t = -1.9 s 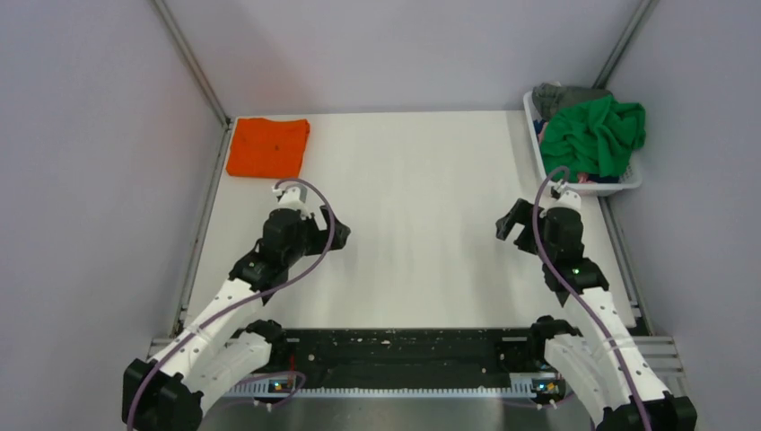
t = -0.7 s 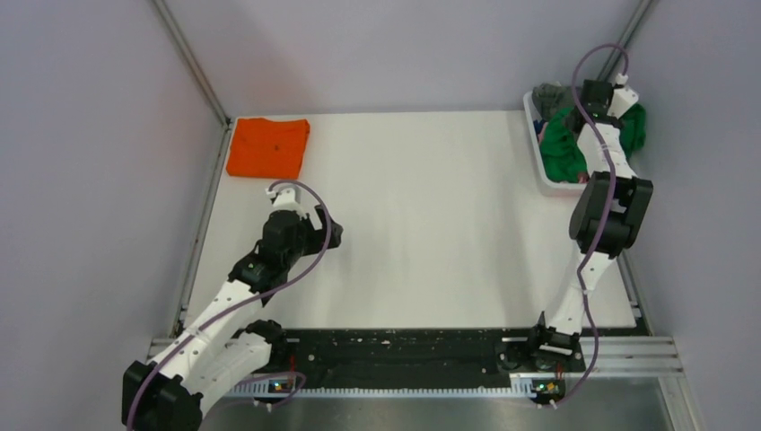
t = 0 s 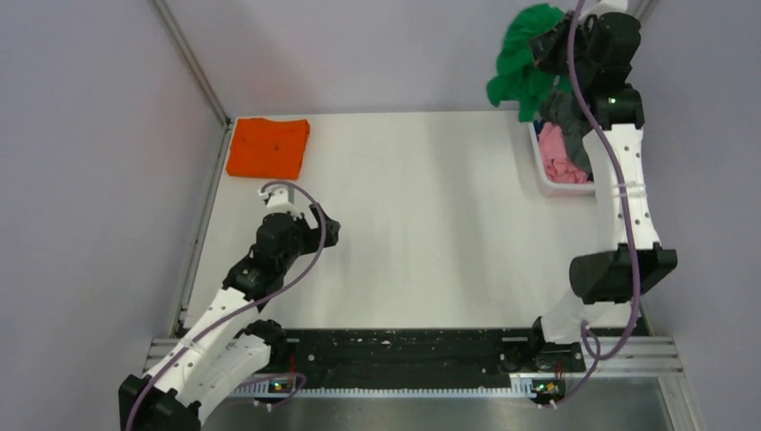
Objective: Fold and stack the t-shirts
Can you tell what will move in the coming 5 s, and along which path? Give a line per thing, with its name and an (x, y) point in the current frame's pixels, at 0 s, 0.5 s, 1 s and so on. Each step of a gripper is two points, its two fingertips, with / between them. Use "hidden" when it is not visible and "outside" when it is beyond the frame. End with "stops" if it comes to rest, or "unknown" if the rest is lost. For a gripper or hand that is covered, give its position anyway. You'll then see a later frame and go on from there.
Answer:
green t-shirt: (529, 62) (409, 160) (422, 219) (422, 220) (422, 219) (423, 214) (426, 203) (428, 196) (430, 212) (422, 222) (404, 222)
robot's left gripper: (307, 231)/(337, 223) (286, 233)/(315, 219) (301, 233)/(329, 224) (363, 276)/(387, 276) (393, 274)/(394, 273) (378, 234)/(378, 234) (276, 185)/(276, 185) (244, 185)/(244, 185) (210, 168)/(210, 168) (283, 153)/(292, 149) (303, 177)/(333, 166)
robot's right gripper: (530, 41)/(531, 41) (429, 119)/(431, 118) (472, 211)/(502, 215) (468, 210)/(501, 210) (458, 195)/(475, 196) (477, 176)/(478, 176) (558, 130)/(558, 130) (570, 131)/(571, 131) (611, 136)/(611, 136) (509, 171)/(522, 174) (488, 178)/(521, 188)

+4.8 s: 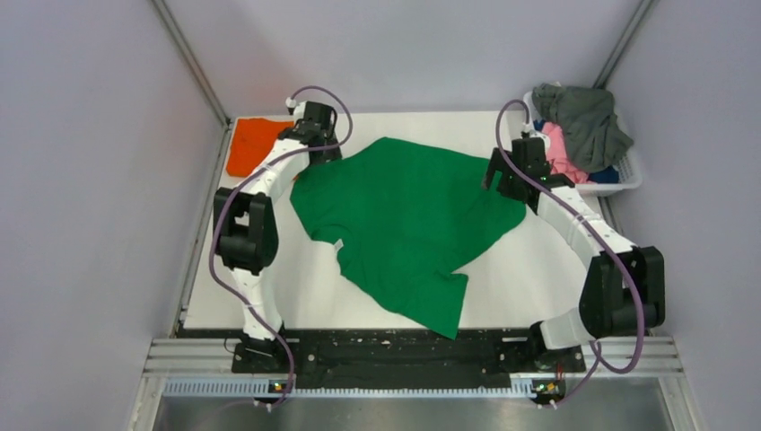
green t-shirt: (404, 221) (403, 222) (403, 218) (402, 227) (400, 236) (401, 226) (400, 210) (396, 204) stops
robot's left gripper: (298, 166)/(327, 157) (341, 236)/(370, 227) (349, 226)/(377, 215) (363, 189)/(389, 180) (336, 204)/(365, 195) (345, 270)/(373, 261) (328, 237)/(355, 223) (303, 235)/(332, 220) (289, 281)/(317, 265) (300, 276)/(317, 267) (299, 270)/(317, 261)
robot's right gripper: (487, 183)/(520, 192) (468, 199)/(498, 206) (438, 226)/(468, 228) (381, 284)/(409, 272) (423, 245)/(456, 243) (454, 256)/(487, 261) (469, 203)/(497, 217) (485, 197)/(514, 211) (493, 239)/(523, 255) stops

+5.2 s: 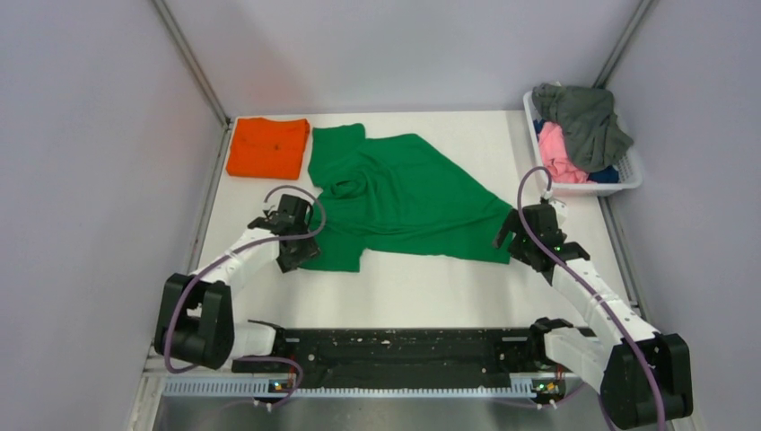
green t-shirt: (396, 204) (396, 204) (396, 204) (396, 204) (396, 204) (396, 204) (395, 205) (397, 189) (394, 202) (369, 276) (398, 270)
robot's left gripper: (295, 267)/(314, 258) (304, 260)/(313, 256) (316, 250)/(316, 250) (321, 261)/(321, 261) (322, 264)/(322, 264) (322, 264)/(322, 264) (320, 262)/(320, 262) (299, 191)/(299, 191) (200, 154)/(200, 154) (142, 179)/(142, 179) (294, 115)/(294, 115)
robot's right gripper: (498, 241)/(530, 256) (499, 241)/(530, 256) (501, 249)/(531, 264) (496, 254)/(517, 266) (495, 254)/(511, 263) (493, 249)/(507, 257) (499, 254)/(500, 254) (511, 186)/(512, 186) (577, 134)/(577, 134) (622, 146)/(622, 146) (529, 163)/(529, 163)

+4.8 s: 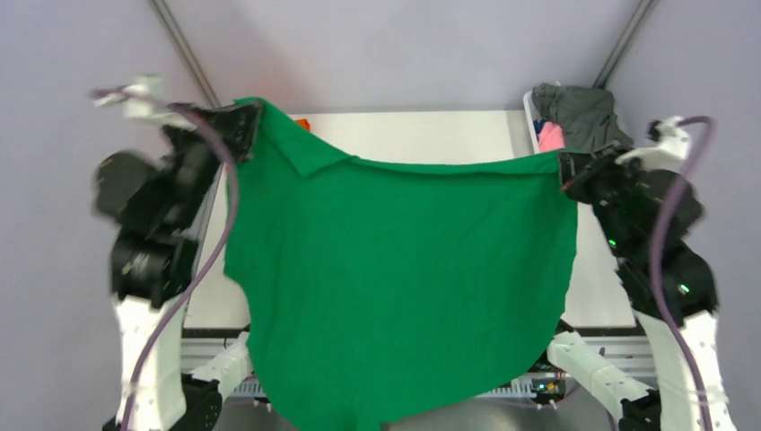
green t-shirt: (397, 271) (400, 268) (401, 261) (401, 256) stops
robot's left gripper: (258, 98)/(258, 98) (328, 152)/(328, 152) (336, 133)/(337, 133) (328, 141)/(354, 130) (346, 166)/(369, 152) (349, 170)/(372, 155) (360, 158)/(380, 142) (377, 128)/(396, 112) (360, 113)/(383, 99) (362, 156)/(384, 141) (377, 156)/(398, 141)
robot's right gripper: (561, 150)/(561, 150) (504, 195)/(504, 195) (497, 175)/(498, 176) (489, 147)/(517, 162) (447, 193)/(474, 201) (446, 199)/(472, 206) (445, 197)/(472, 204) (446, 196)/(472, 203) (453, 192)/(481, 200) (468, 188)/(498, 197) (473, 186)/(504, 196)

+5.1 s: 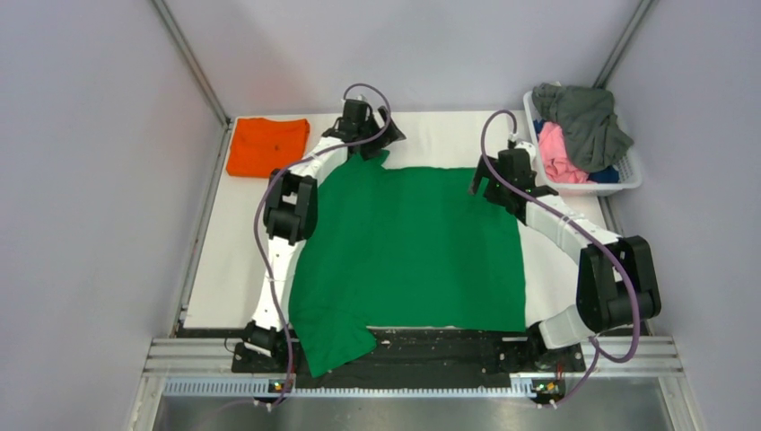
green t-shirt: (401, 250) (401, 250) (401, 250) (405, 238) (405, 232) (405, 232) (405, 232) (406, 232) (407, 231) stops
robot's left gripper: (382, 152)/(404, 137) (364, 153)/(388, 140) (352, 165)/(376, 153) (361, 144)/(380, 129) (358, 132)/(375, 116) (346, 170)/(375, 161) (323, 317)/(353, 314) (325, 350)/(338, 347) (344, 334)/(344, 334) (354, 313)/(354, 313) (349, 305)/(349, 305)
robot's right gripper: (473, 186)/(505, 196) (465, 181)/(495, 190) (469, 176)/(496, 187) (470, 158)/(496, 170) (473, 156)/(498, 168) (488, 185)/(516, 199) (494, 200)/(523, 214) (499, 203)/(530, 217) (505, 225)/(534, 243) (507, 263)/(531, 286) (506, 278)/(527, 303)

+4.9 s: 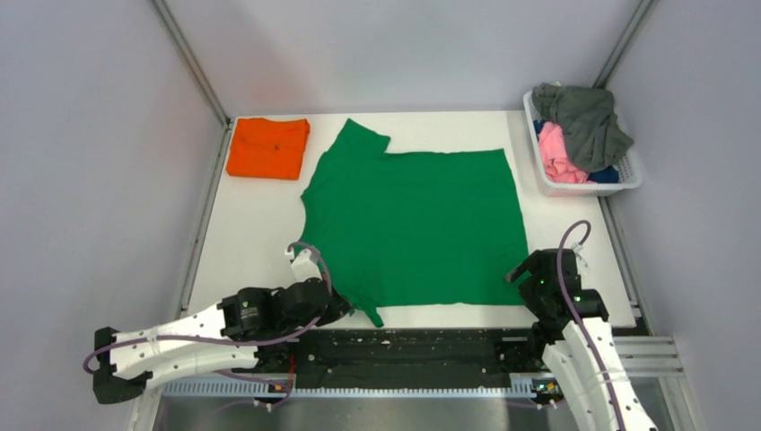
green t-shirt: (409, 226) (409, 225) (409, 223) (409, 218) (408, 209) (408, 204) (408, 204) (408, 204) (407, 207) (404, 247) (399, 259)
robot's left gripper: (351, 306)/(351, 306) (343, 302)/(343, 302) (344, 293)/(344, 293) (341, 261)/(341, 261) (340, 237)/(340, 237) (335, 215)/(335, 215) (324, 209)/(349, 198) (337, 205)/(362, 192) (349, 228)/(372, 214) (331, 276)/(357, 262) (321, 277)/(348, 261)
robot's right gripper: (506, 278)/(527, 303) (508, 278)/(524, 298) (514, 288)/(514, 288) (511, 268)/(511, 268) (510, 243)/(510, 243) (508, 227)/(508, 227) (507, 213)/(517, 223) (488, 198)/(515, 216) (439, 225)/(469, 231) (441, 276)/(471, 281) (451, 285)/(482, 293)

